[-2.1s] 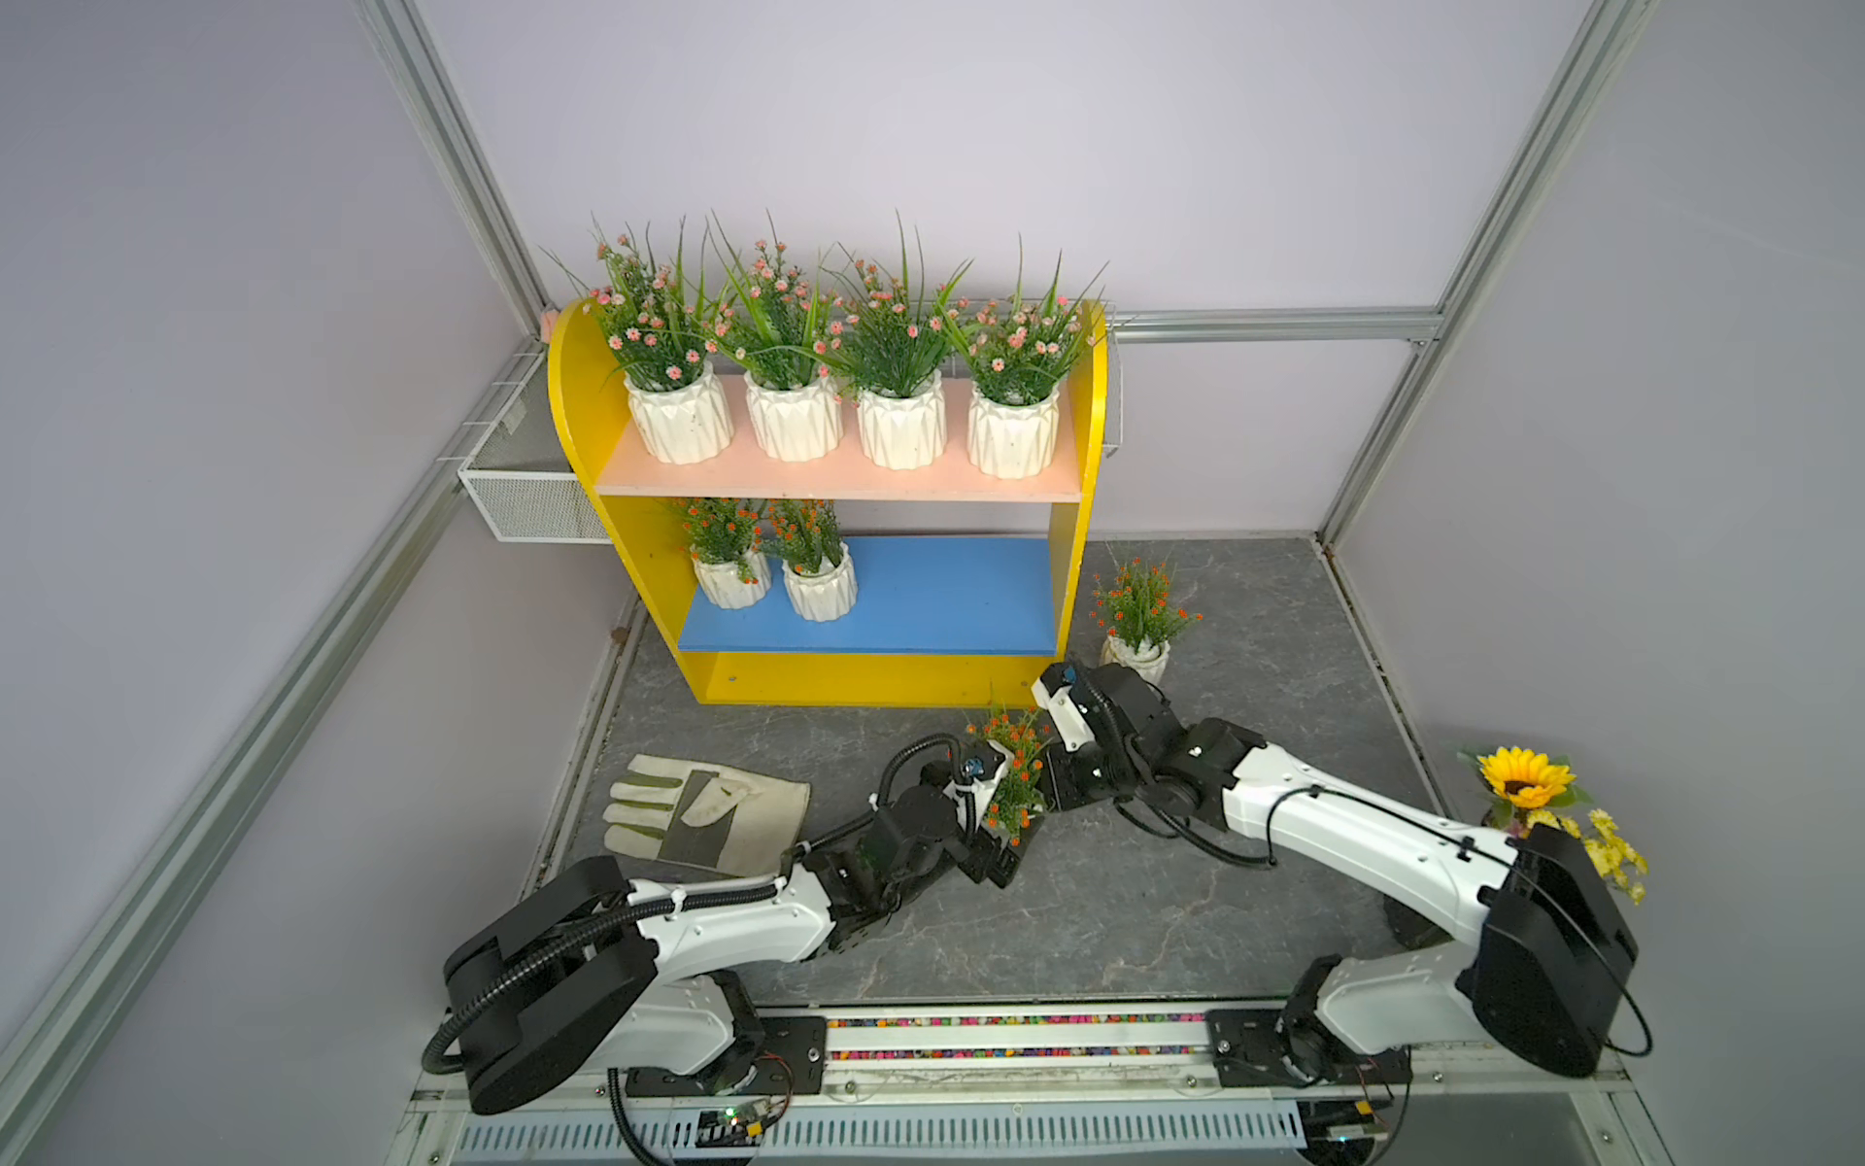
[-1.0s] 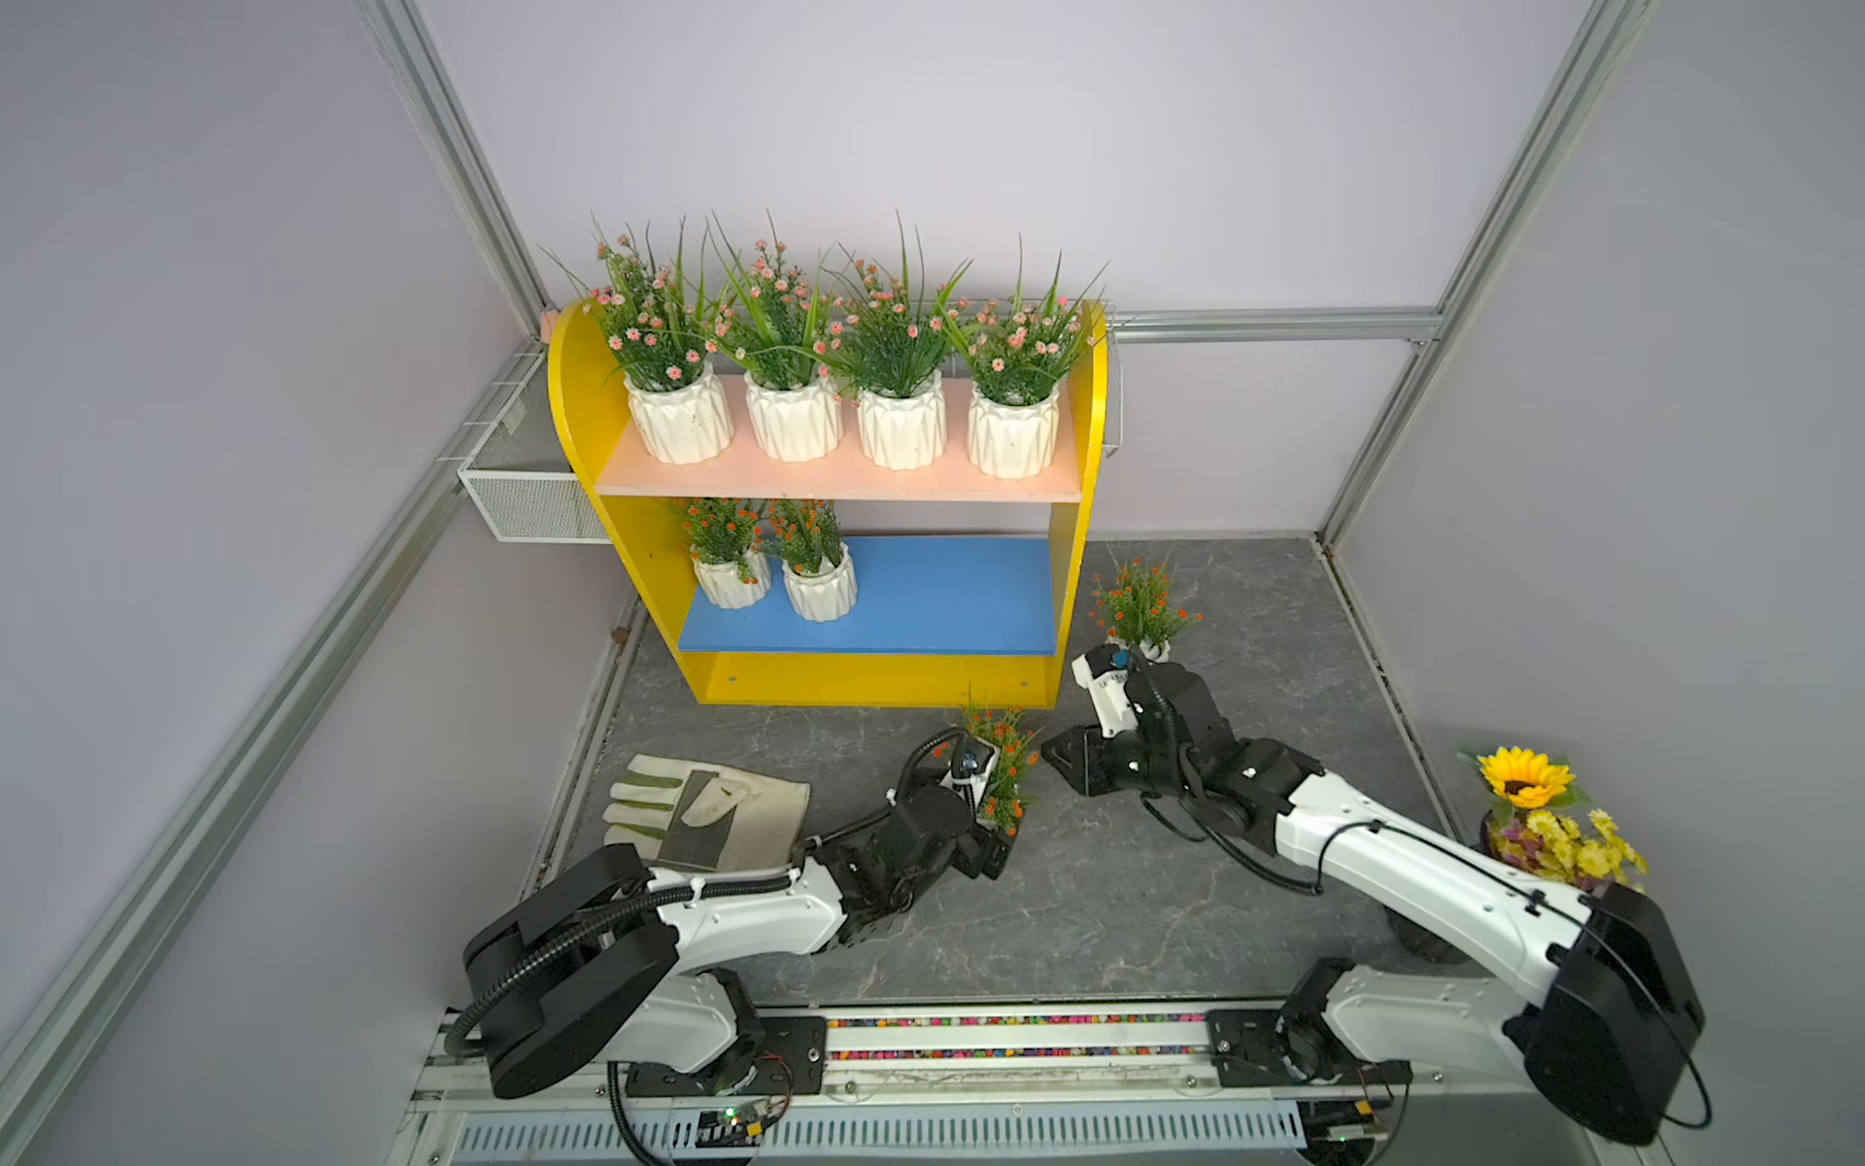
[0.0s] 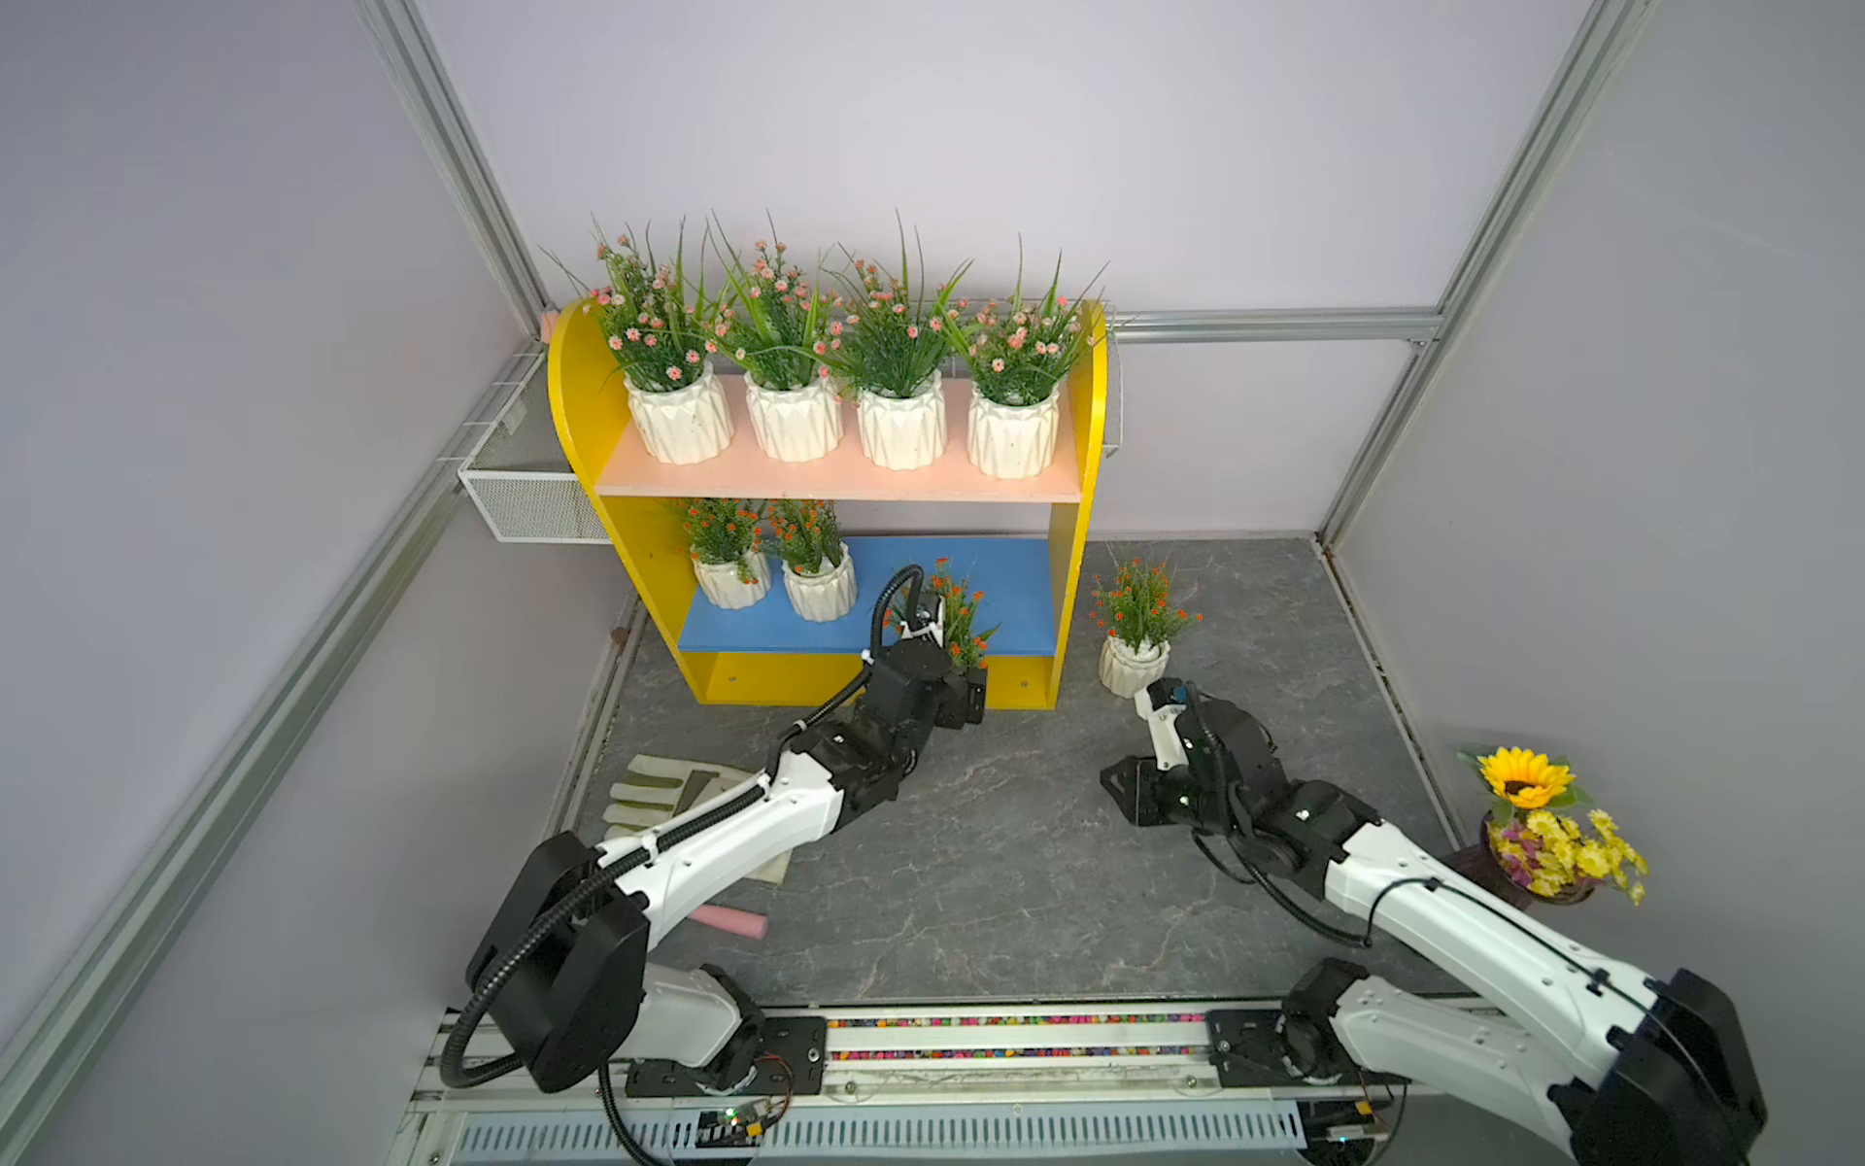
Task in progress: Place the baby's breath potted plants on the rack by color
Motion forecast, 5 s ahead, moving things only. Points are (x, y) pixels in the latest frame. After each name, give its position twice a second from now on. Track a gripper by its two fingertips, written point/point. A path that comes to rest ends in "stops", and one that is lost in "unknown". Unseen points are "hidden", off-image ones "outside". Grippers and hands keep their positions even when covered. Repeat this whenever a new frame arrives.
orange-flowered plant in white pot: (953, 633) (938, 589) (931, 577) (927, 572) (922, 564) (915, 561) (909, 561) (906, 563) stops
left gripper: (918, 653)/(985, 668) (903, 606)/(973, 618) (896, 594)/(966, 603) (892, 589)/(962, 598) (887, 582)/(957, 584) (880, 578)/(952, 573) (874, 579)/(948, 568) (871, 580)/(947, 568) (868, 580)/(947, 571) (857, 586)/(941, 580) (844, 601)/(937, 604)

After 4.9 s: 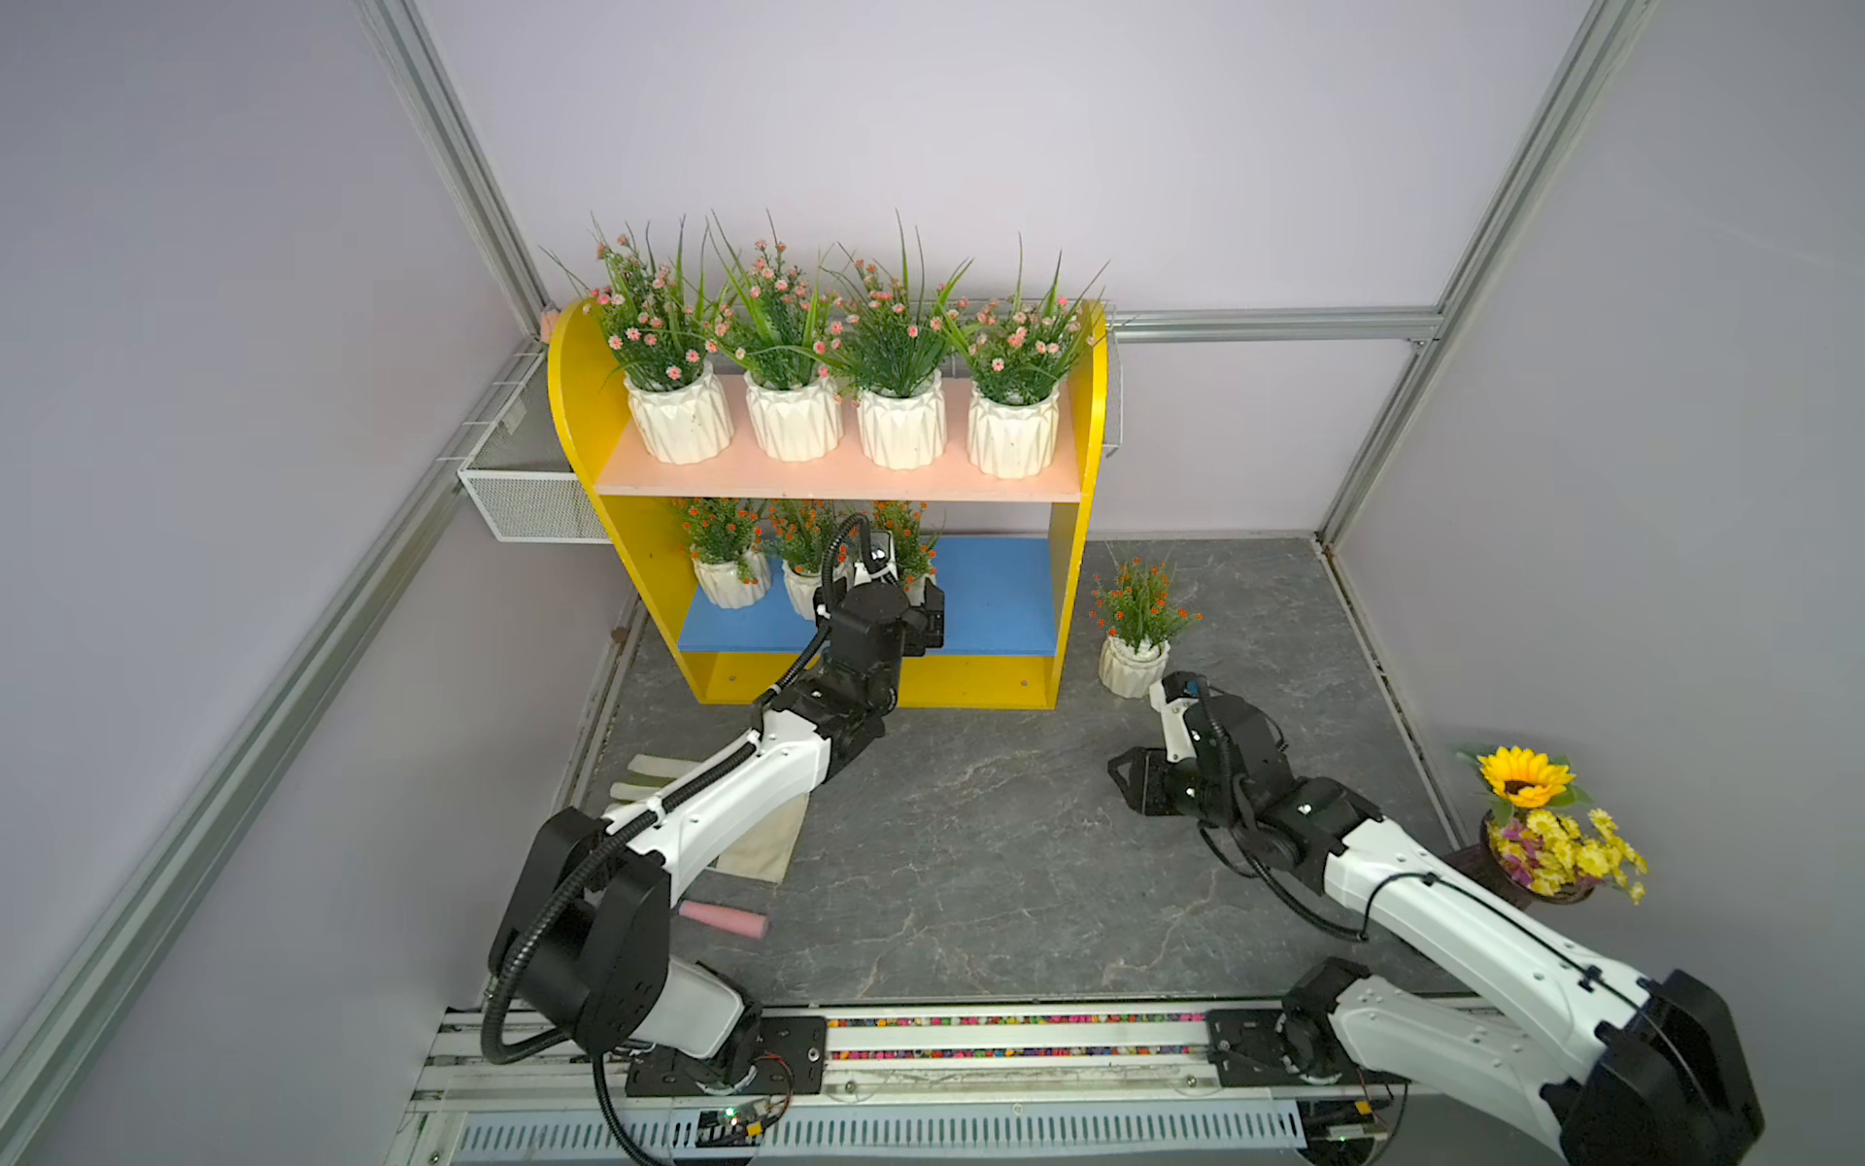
orange-flowered plant in white pot: (1139, 630) (1139, 630) (1139, 630) (1132, 625) (1128, 627) (1126, 631) (1107, 681) (1080, 733) (1049, 762) (1029, 774) (1024, 775)
left gripper: (845, 589)/(938, 592) (838, 650)/(931, 652) (888, 722)/(978, 742) (905, 740)/(995, 768) (911, 739)/(1001, 768) (916, 738)/(1007, 767) (944, 749)/(1027, 787) (976, 768)/(1054, 816) (994, 782)/(1069, 832) (991, 779)/(1062, 824) (989, 780)/(1053, 822)
right gripper: (1113, 775)/(1107, 758) (1167, 729)/(1171, 707) (1161, 666)/(1169, 641) (1148, 641)/(1152, 627) (1143, 640)/(1146, 629) (1140, 641)/(1143, 632) (1125, 693)/(1126, 684) (1102, 747)/(1100, 739) (1072, 774)/(1069, 766) (1053, 785)/(1050, 777) (1049, 791)/(1044, 772)

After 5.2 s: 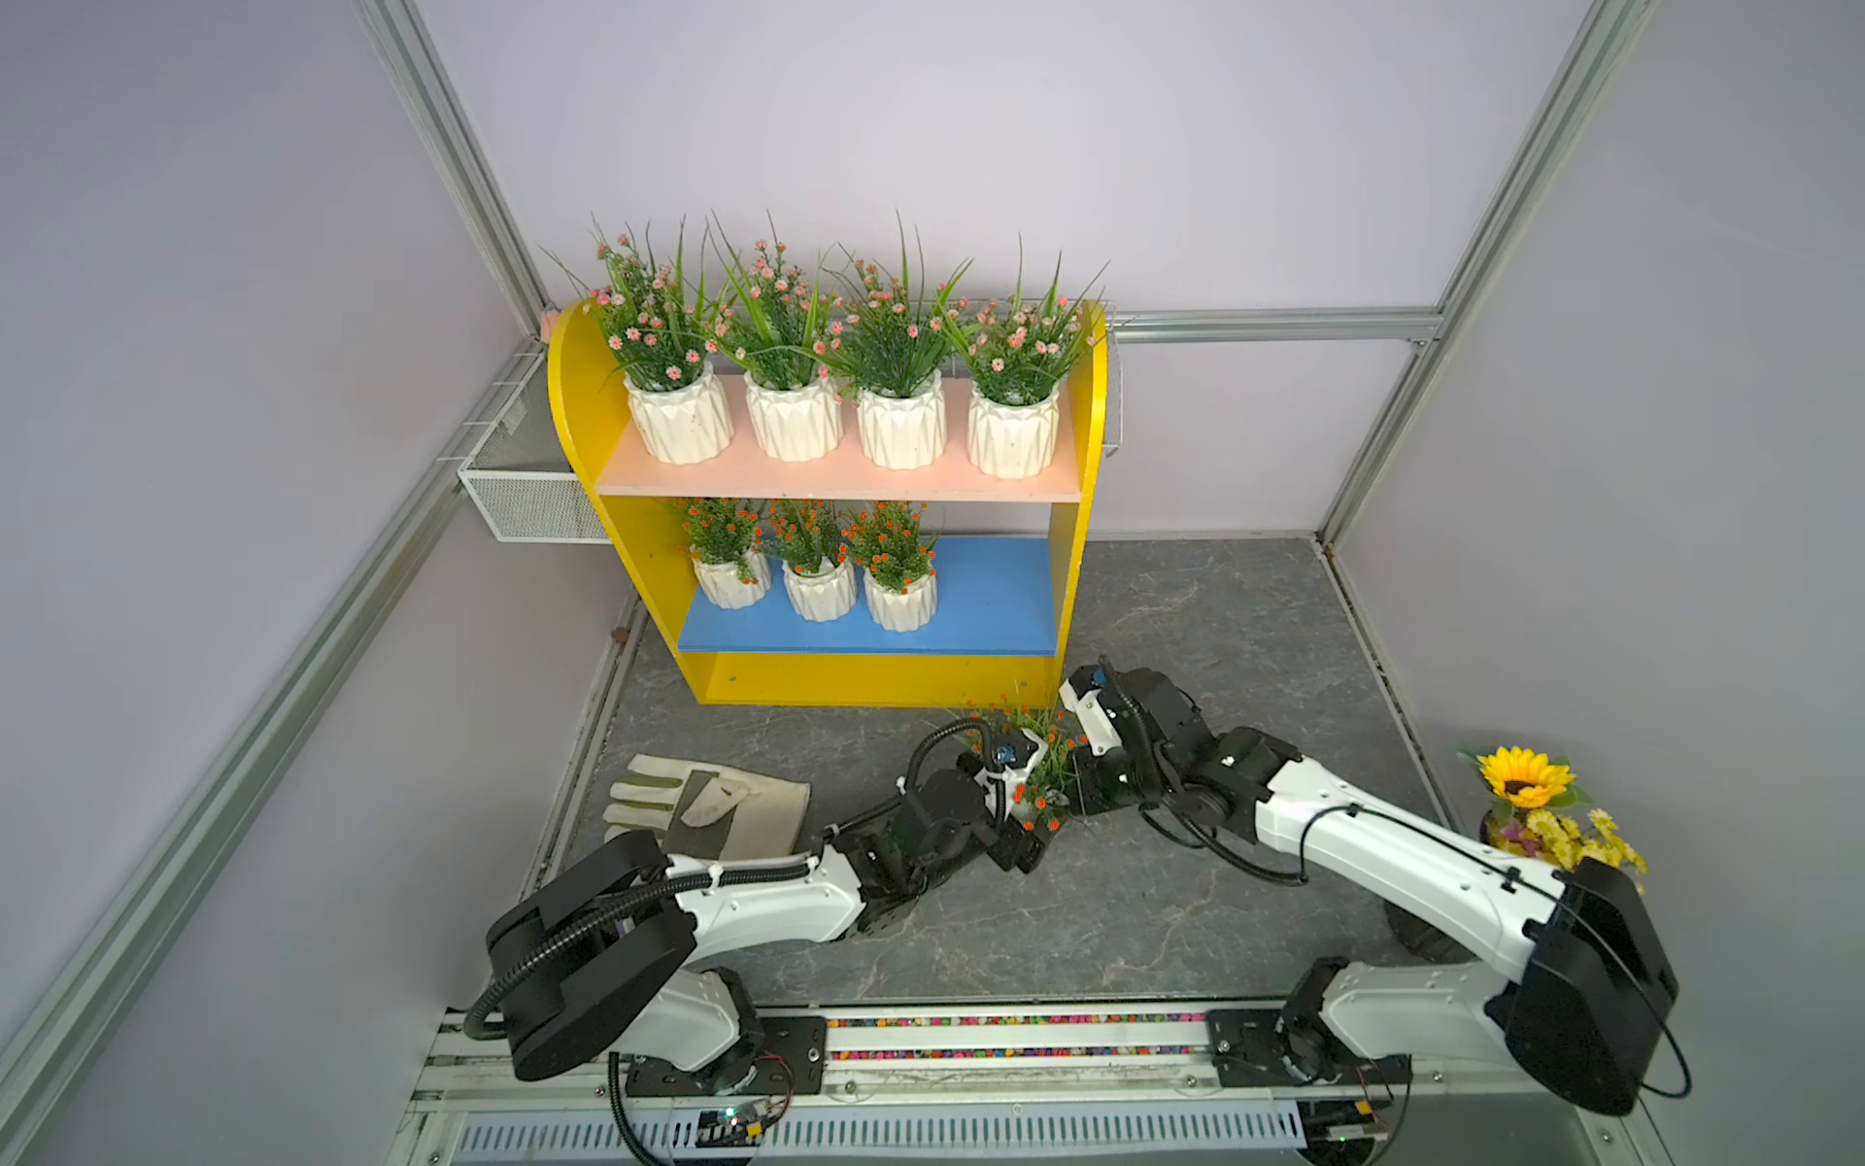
orange-flowered plant in white pot: (1023, 775) (1011, 781) (1005, 714) (997, 641) (997, 600) (998, 581) (1000, 567) (1005, 563) (1005, 566) (991, 571) (991, 571)
left gripper: (988, 781)/(1049, 822) (985, 781)/(1046, 822) (976, 723)/(1040, 746) (968, 659)/(1035, 676) (968, 612)/(1037, 624) (972, 591)/(1042, 600) (974, 576)/(1044, 582) (979, 568)/(1049, 577) (976, 571)/(1049, 580) (959, 566)/(1043, 574) (947, 583)/(1035, 592)
right gripper: (1049, 793)/(1043, 770) (1072, 767)/(1067, 749) (1134, 772)/(1128, 755) (1142, 784)/(1137, 767) (1148, 787)/(1142, 770) stops

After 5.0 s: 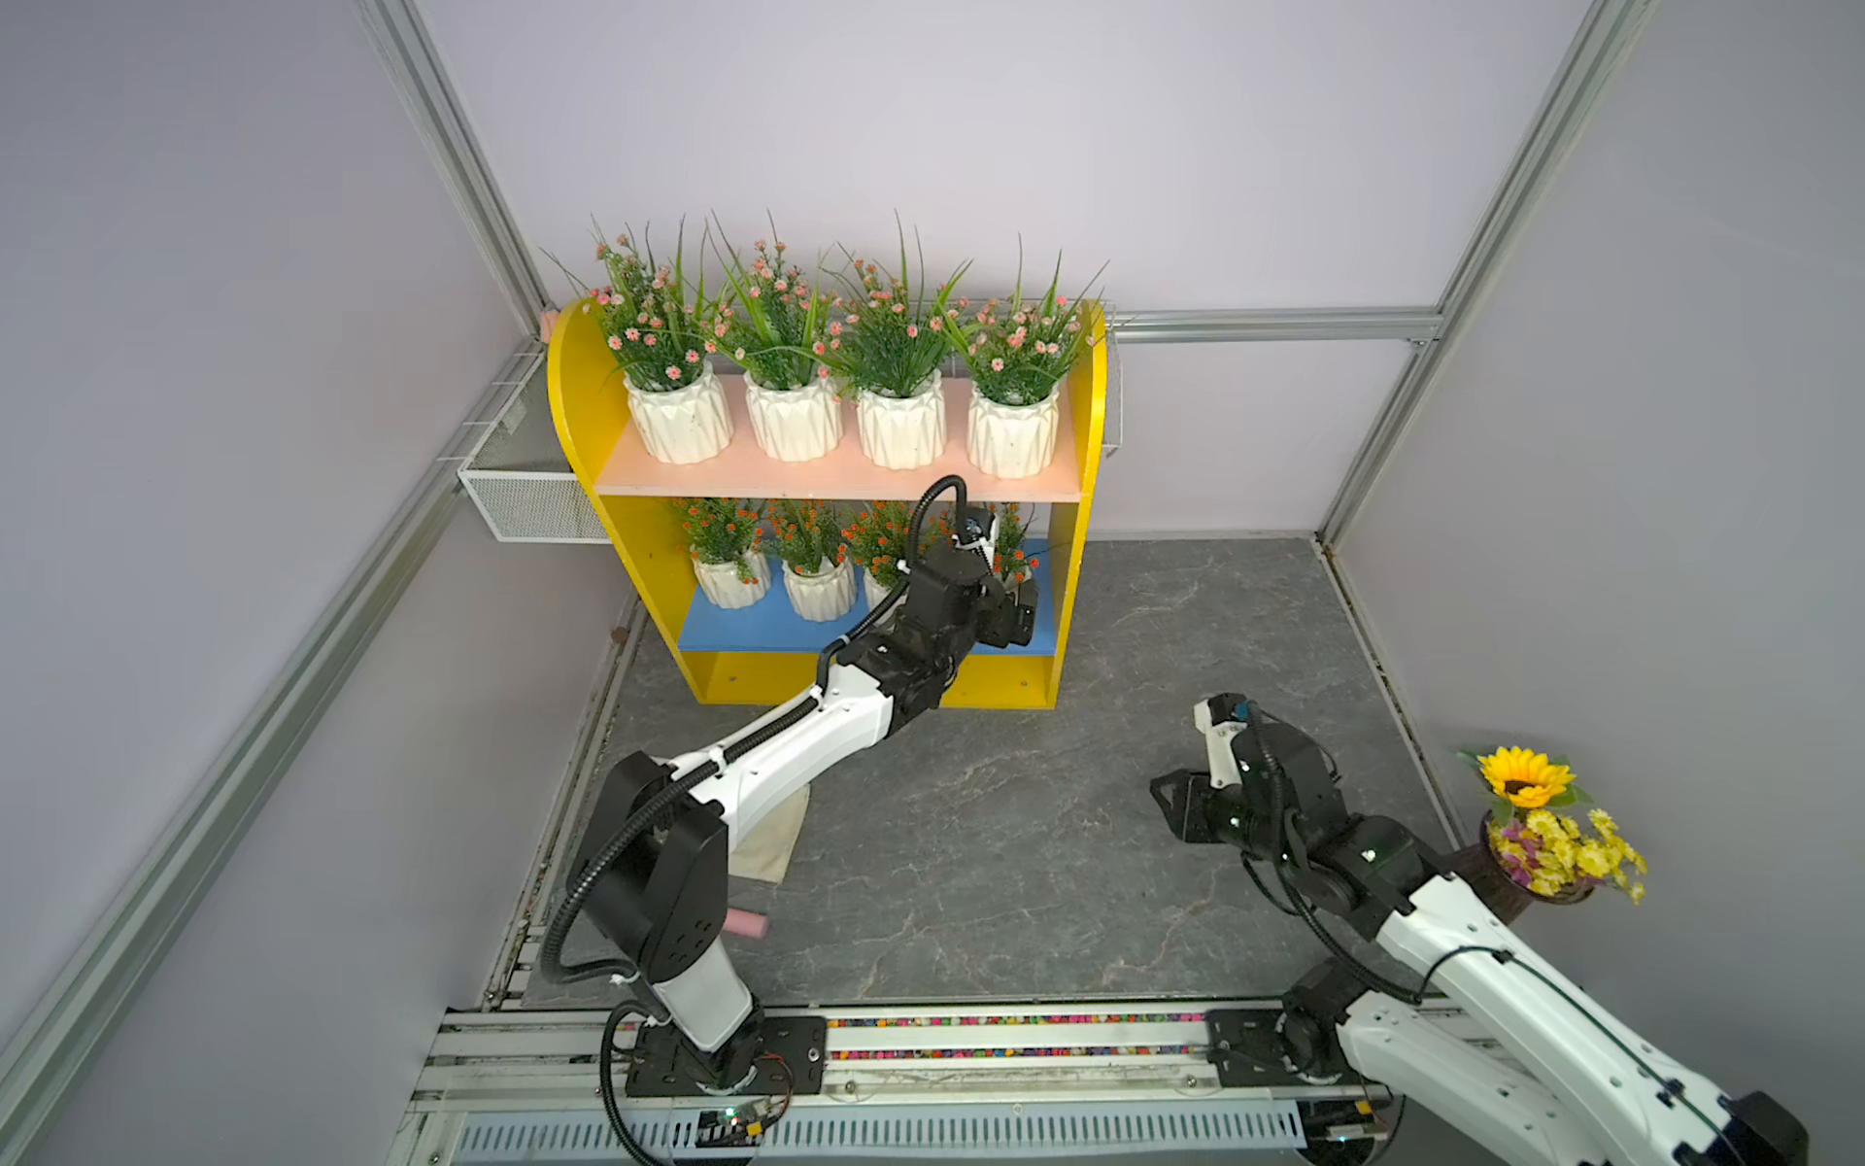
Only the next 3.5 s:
left gripper: (947, 583)/(1035, 592) (950, 670)/(1037, 685) (860, 688)/(947, 694) (749, 641)/(836, 647) (660, 685)/(746, 683) (684, 695)/(764, 691) (700, 679)/(779, 679) (702, 679)/(781, 679)
right gripper: (1154, 796)/(1148, 778) (1157, 790)/(1151, 772) (1139, 775)/(1137, 749) (1215, 720)/(1224, 694) (1235, 734)/(1252, 702) (1227, 739)/(1240, 706) (1213, 730)/(1219, 695) (1206, 726)/(1212, 691)

